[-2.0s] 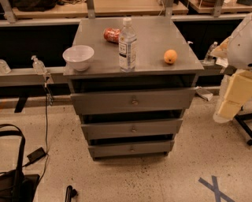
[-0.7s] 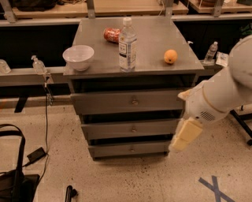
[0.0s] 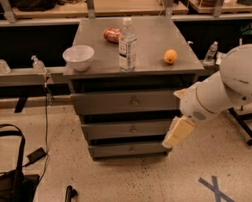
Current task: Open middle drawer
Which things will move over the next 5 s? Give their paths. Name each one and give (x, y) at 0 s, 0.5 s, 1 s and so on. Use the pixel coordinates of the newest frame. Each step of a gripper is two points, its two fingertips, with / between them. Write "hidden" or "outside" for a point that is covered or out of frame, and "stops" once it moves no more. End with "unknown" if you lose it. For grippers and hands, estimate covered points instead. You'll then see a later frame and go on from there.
robot gripper: (174, 93)/(166, 145) (170, 111)/(163, 160) (165, 123)/(157, 166) (165, 119)/(156, 163) (165, 118)/(156, 159) (163, 116)/(153, 153) (161, 116)/(151, 150) (159, 114)/(150, 147) (158, 112)/(149, 142) (155, 112)/(148, 136) (153, 116)/(147, 137)

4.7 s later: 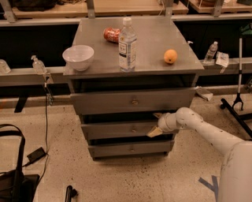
robot gripper: (154, 114)/(148, 135) (153, 117)/(147, 138) (152, 118)/(147, 141) (154, 120)/(148, 145) (155, 125)/(150, 149) (157, 131)/(153, 153) (155, 129)/(153, 147) (153, 123)/(151, 137) (150, 120)/(149, 127) (149, 120)/(148, 122) (148, 122)/(148, 125)

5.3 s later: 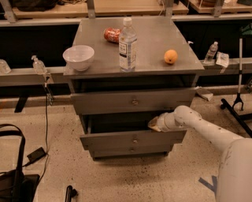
robot gripper: (149, 123)/(148, 126) (149, 123)/(148, 126) (149, 123)/(148, 126) (149, 126)/(149, 128) (147, 127)/(146, 131) (143, 127)/(142, 134) (140, 128)/(138, 137) (139, 131)/(138, 133) (140, 128)/(139, 131) (140, 126)/(140, 128) (140, 123)/(140, 125)

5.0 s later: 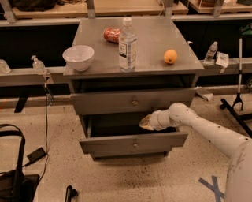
gray middle drawer: (134, 134) (134, 134) (134, 134) (134, 136) (135, 138) (135, 138) (135, 138) stops
robot gripper: (140, 123)/(140, 125) (140, 126)/(140, 128) (141, 128)/(140, 130) (142, 131)/(141, 133) (143, 135)/(143, 137) (144, 136)/(144, 139) (144, 137)/(144, 139) (143, 132)/(142, 135) (141, 132)/(140, 135) (139, 134)/(139, 137) (140, 141)/(140, 143)

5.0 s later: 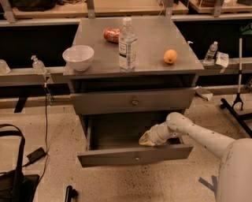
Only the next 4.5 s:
robot gripper: (140, 141)/(140, 143) (140, 139)/(140, 142) (140, 138)/(140, 141) (141, 140)/(141, 143) (144, 146)/(144, 148) (147, 148)/(147, 150) (149, 149)/(149, 152) (151, 145)/(151, 147) (153, 140)/(153, 143) (155, 137)/(155, 140)

